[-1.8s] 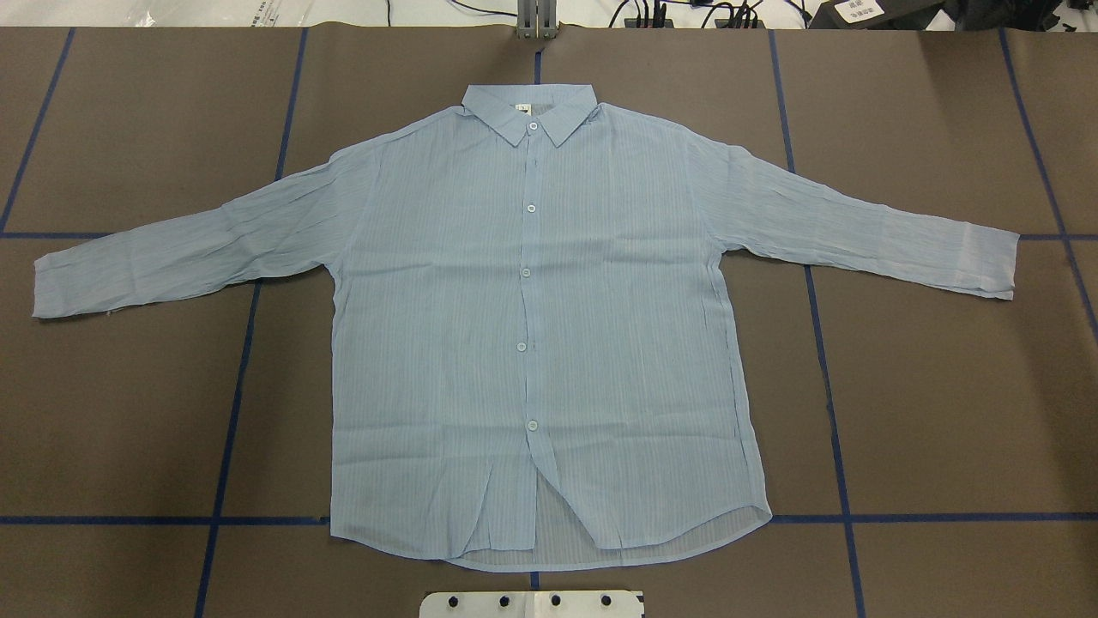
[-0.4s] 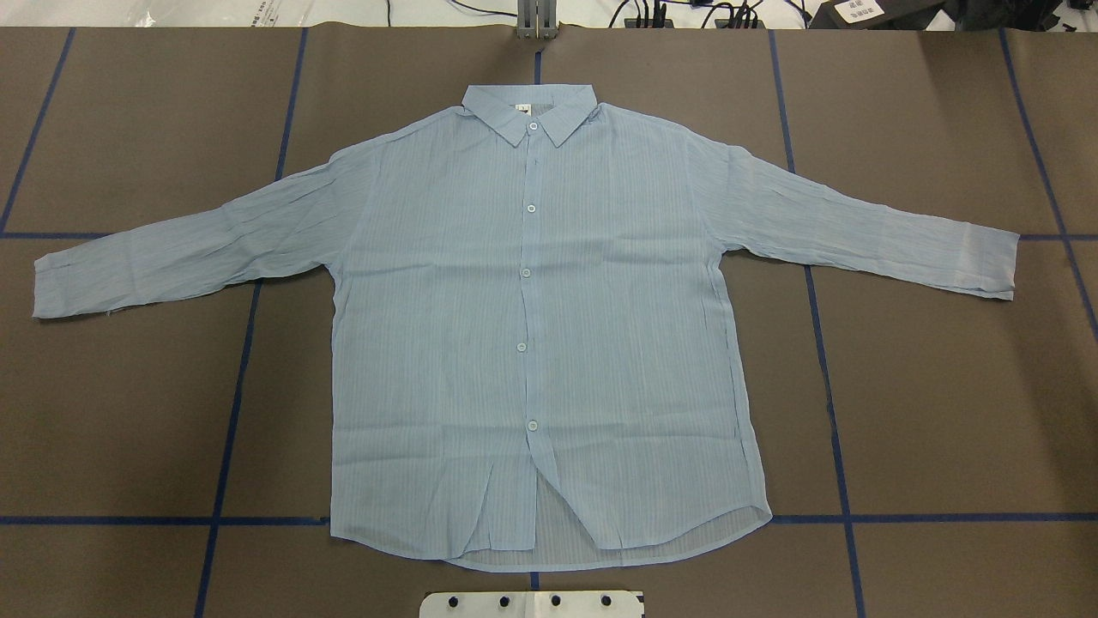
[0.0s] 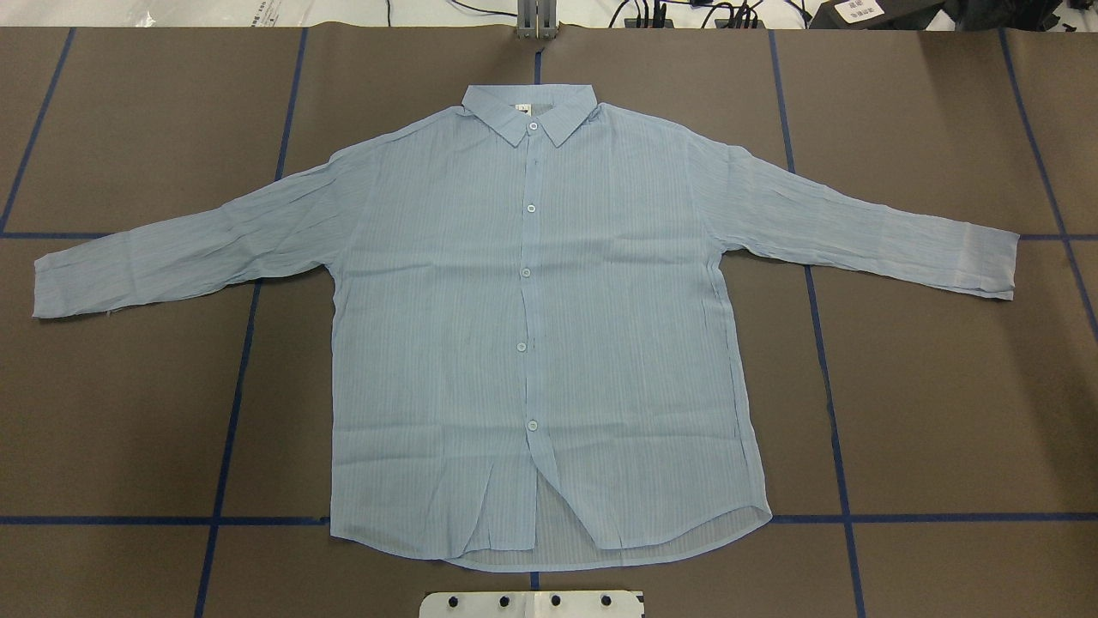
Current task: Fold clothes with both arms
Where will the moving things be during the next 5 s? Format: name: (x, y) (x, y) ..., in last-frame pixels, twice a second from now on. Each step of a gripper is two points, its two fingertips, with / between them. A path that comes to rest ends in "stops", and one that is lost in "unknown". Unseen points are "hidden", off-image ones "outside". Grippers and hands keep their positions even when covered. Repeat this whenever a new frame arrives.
robot's right gripper: outside outside outside (1055, 256)/outside (1006, 255)/(1062, 250) (999, 264)/(1049, 259) (992, 273)/(1034, 268) (982, 280)/(1020, 277) stops

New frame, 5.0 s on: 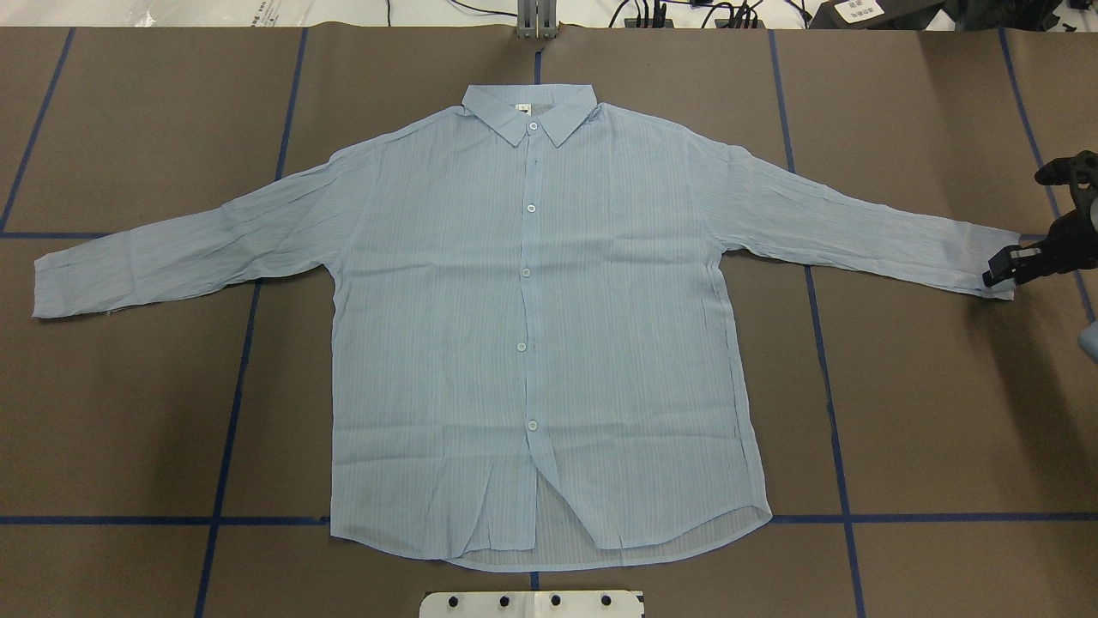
light blue button-up shirt: (532, 321) (532, 321) (533, 321) (536, 321) (533, 321) (525, 322) (516, 323) (505, 326) stops
robot's right gripper: (988, 280)/(1017, 278) (992, 283)/(1022, 281) (995, 284)/(1018, 282) (1009, 274)/(1017, 273) (1016, 255)/(1018, 255) (956, 208)/(958, 207) (770, 153)/(772, 153) (556, 158)/(557, 158) (493, 183)/(494, 183) (452, 203)/(465, 202) (407, 203)/(468, 197)

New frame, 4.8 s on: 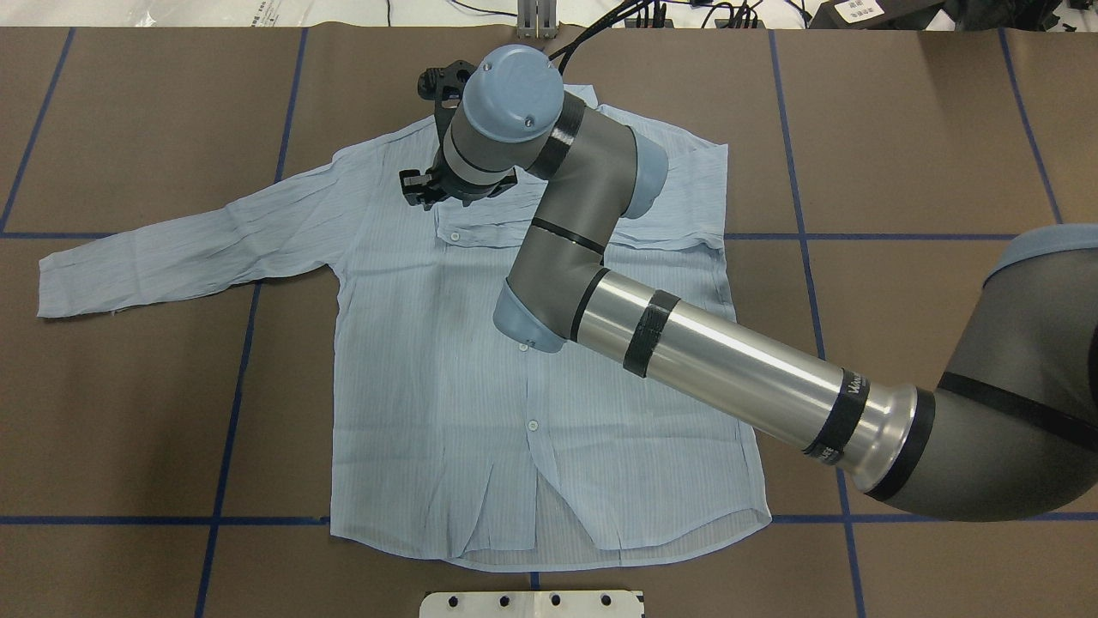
robot's left gripper: outside outside outside outside/(30, 260) outside/(47, 284) (8, 310)/(59, 301) (17, 315)/(63, 307) (25, 315)/(60, 309) (27, 314)/(62, 308) (30, 314)/(60, 309) (44, 313)/(52, 311)
robot's right gripper: (419, 204)/(461, 199) (411, 202)/(478, 197) (494, 206)/(565, 202) (569, 224)/(639, 220) (581, 225)/(652, 222) stops

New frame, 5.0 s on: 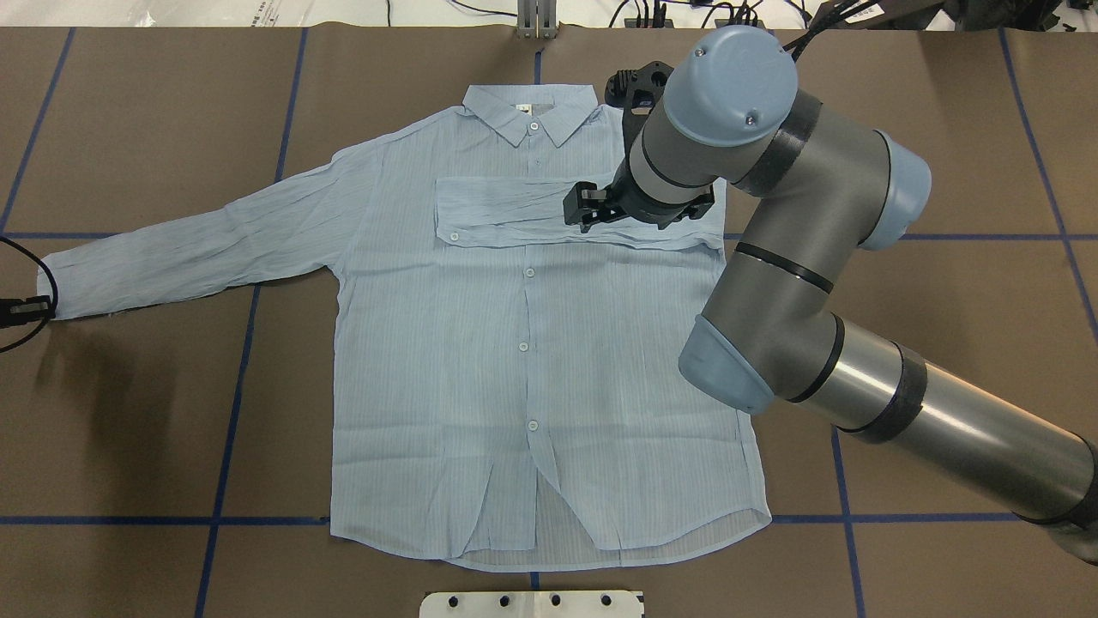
light blue button-up shirt: (503, 328) (506, 328) (511, 328) (521, 330) (532, 332) stops
robot's left gripper: (45, 312)/(52, 311) (61, 302)/(62, 302) (96, 255)/(97, 254) (196, 153)/(197, 152) (376, 114)/(377, 114) (529, 169)/(530, 168) (557, 214)/(557, 214) (608, 221)/(622, 214) (557, 240)/(613, 213) (489, 265)/(551, 239) (398, 303)/(463, 281)
robot's right gripper: (586, 226)/(656, 223) (593, 218)/(664, 216) (637, 213)/(707, 212) (709, 216)/(778, 212) (777, 220)/(845, 212) (785, 220)/(853, 211) (785, 221)/(852, 212) (784, 219)/(852, 211) (785, 224)/(852, 216) (792, 258)/(860, 252) (737, 349)/(802, 348)

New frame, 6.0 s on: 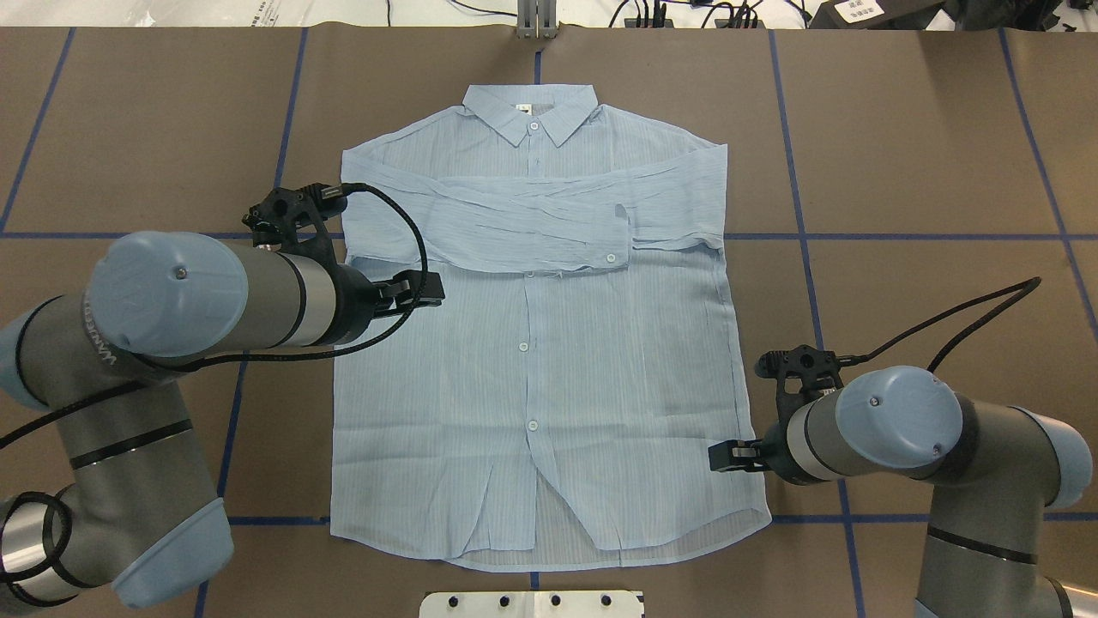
robot's left gripper: (368, 317)/(435, 297) (369, 317)/(435, 297) (369, 316)/(434, 296) (369, 316)/(433, 296) (369, 317)/(433, 297) (370, 316)/(434, 297) (369, 318)/(431, 299) (344, 399)/(403, 382) (320, 498)/(378, 481) (318, 513)/(367, 498) (321, 515)/(365, 503)
robot's right gripper: (722, 463)/(788, 461) (725, 484)/(783, 484) (730, 493)/(777, 493) (745, 498)/(775, 498) (755, 501)/(769, 501) (754, 501)/(764, 500) (752, 496)/(752, 496) (746, 470)/(746, 470) (744, 462)/(744, 462) (739, 464)/(739, 464) (735, 464)/(735, 464)

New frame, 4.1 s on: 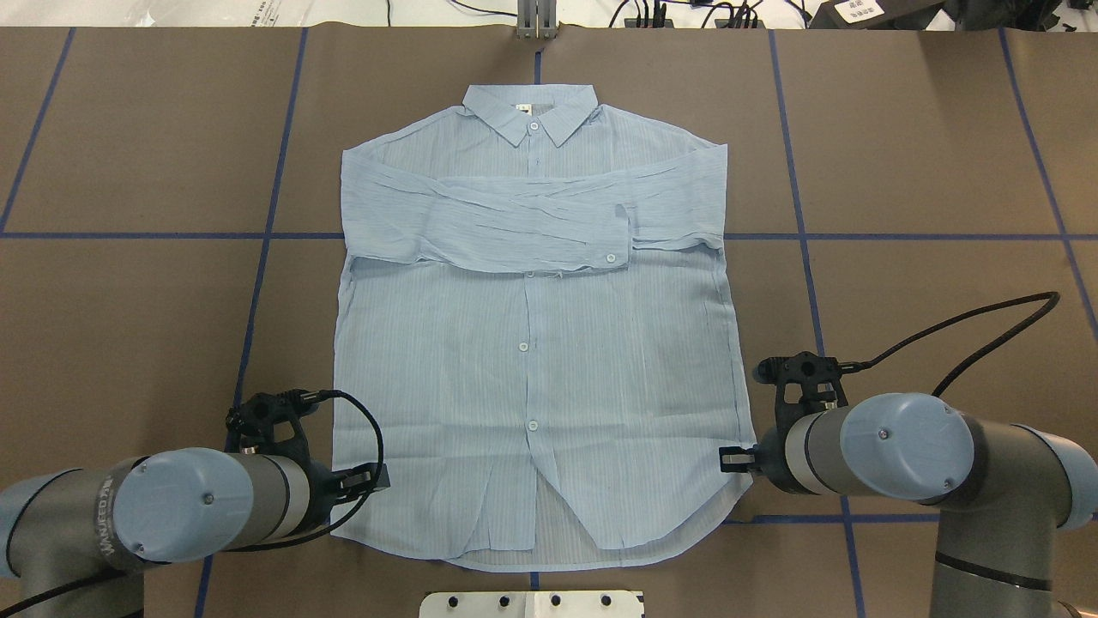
light blue button-up shirt: (539, 333) (539, 333) (539, 333) (539, 333) (539, 333) (539, 333) (539, 333) (539, 329) (538, 324) (537, 300) (536, 284)
robot's left gripper: (319, 504)/(375, 488) (320, 513)/(366, 500) (320, 515)/(364, 503) (319, 519)/(361, 507) (325, 519)/(358, 509) (330, 518)/(353, 511) (341, 515)/(347, 514) (347, 505)/(348, 505) (332, 453)/(333, 453) (325, 441)/(326, 440) (325, 437)/(326, 437)
robot's right gripper: (744, 462)/(744, 462) (738, 464)/(738, 464) (735, 464)/(735, 464) (734, 465)/(734, 465) (734, 464)/(734, 464) (736, 463)/(736, 463) (736, 462)/(736, 462) (739, 443)/(739, 443) (754, 400)/(754, 400) (764, 384)/(764, 384) (777, 365)/(777, 365)

